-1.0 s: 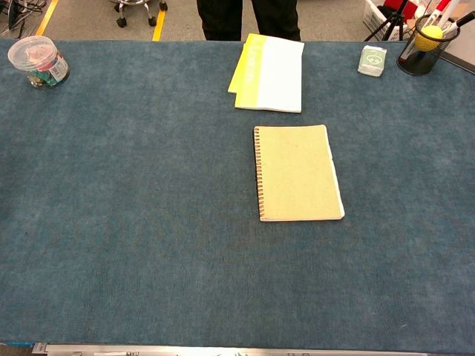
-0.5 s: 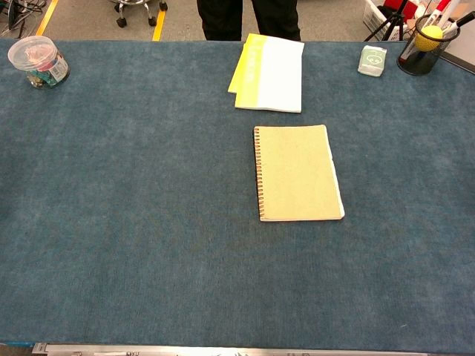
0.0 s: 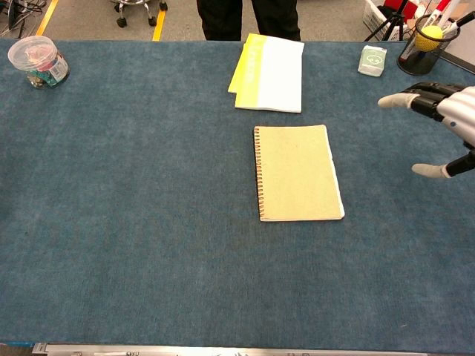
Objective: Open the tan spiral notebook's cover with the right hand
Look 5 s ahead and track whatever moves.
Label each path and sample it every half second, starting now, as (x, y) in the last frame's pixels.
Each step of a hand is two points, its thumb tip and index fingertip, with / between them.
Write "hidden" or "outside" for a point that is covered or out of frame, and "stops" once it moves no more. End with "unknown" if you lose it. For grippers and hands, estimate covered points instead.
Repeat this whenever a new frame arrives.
tan spiral notebook: (297, 174) (297, 174) (297, 174) (297, 174) (293, 174) (288, 173) (277, 168) (269, 171) (264, 170) (268, 166) (293, 164)
five-fingered robot hand: (413, 168)/(379, 103) (367, 186)/(324, 128) (348, 178)/(306, 127) (338, 177)/(299, 127) (333, 175)/(292, 126) (327, 172)/(286, 122) (314, 159)/(276, 110) (305, 168)/(269, 130) (295, 154)/(286, 151) (283, 136)/(276, 134) (282, 119)/(274, 118)

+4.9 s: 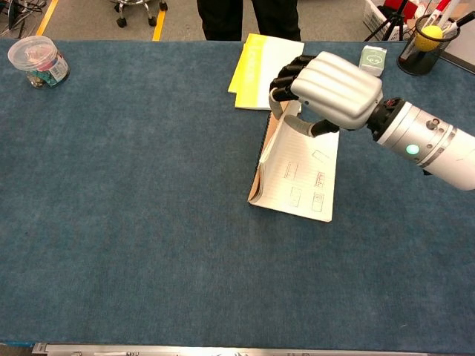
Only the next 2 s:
tan spiral notebook: (295, 164) (289, 165) (271, 164) (258, 164) (255, 167)
five-fingered robot hand: (286, 118)/(278, 117) (266, 122)/(258, 122) (233, 122)/(224, 121) (212, 128)/(193, 119) (209, 134)/(170, 106)

